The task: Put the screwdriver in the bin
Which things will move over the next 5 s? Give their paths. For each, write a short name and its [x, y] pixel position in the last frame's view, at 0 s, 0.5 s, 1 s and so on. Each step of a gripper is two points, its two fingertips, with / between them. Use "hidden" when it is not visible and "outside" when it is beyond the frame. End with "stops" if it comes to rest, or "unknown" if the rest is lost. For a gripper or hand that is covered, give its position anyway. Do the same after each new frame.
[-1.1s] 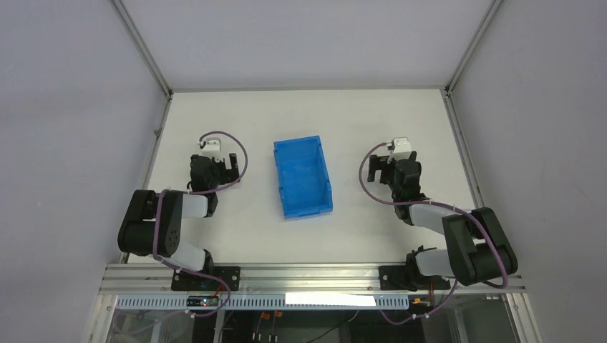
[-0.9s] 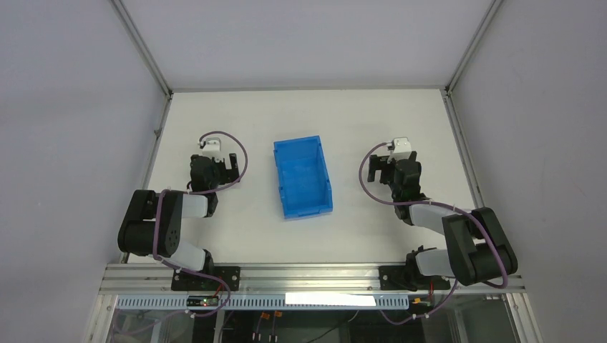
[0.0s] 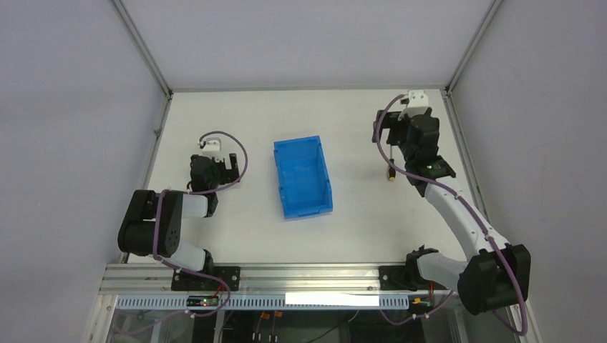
black and yellow screwdriver: [392, 164] [392, 164] [392, 164] [392, 164] [392, 164] [392, 164] [393, 162] [398, 148] [404, 125] [390, 115] [342, 119]
right gripper: [376, 141]/[399, 145] [386, 122]/[412, 126] [395, 115]/[422, 119] [387, 124]/[413, 126] [383, 151]/[405, 152] [382, 169]/[400, 170] [390, 168]/[397, 169] [395, 154]/[402, 156] [401, 132]/[409, 134] [387, 123]/[395, 124] [341, 127]/[348, 126]

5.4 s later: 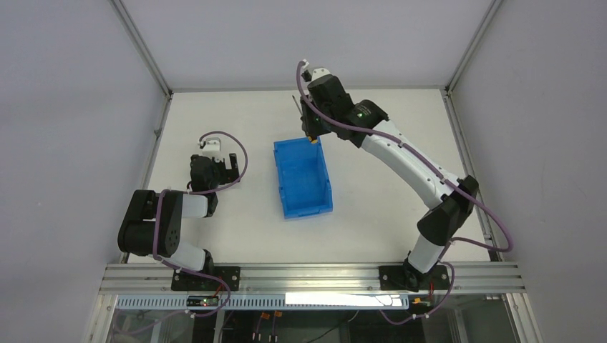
black and yellow screwdriver: [304, 121] [298, 137] [302, 167] [300, 182] stops
right gripper: [304, 131]/[312, 128] [298, 146]/[306, 143] [301, 176]/[309, 173] [298, 190]/[306, 187] [292, 186]/[309, 181] [283, 163]/[306, 158] [279, 139]/[304, 134] [311, 126]/[337, 123] [361, 111]/[388, 112] [398, 105]/[426, 109] [402, 107]/[430, 111]

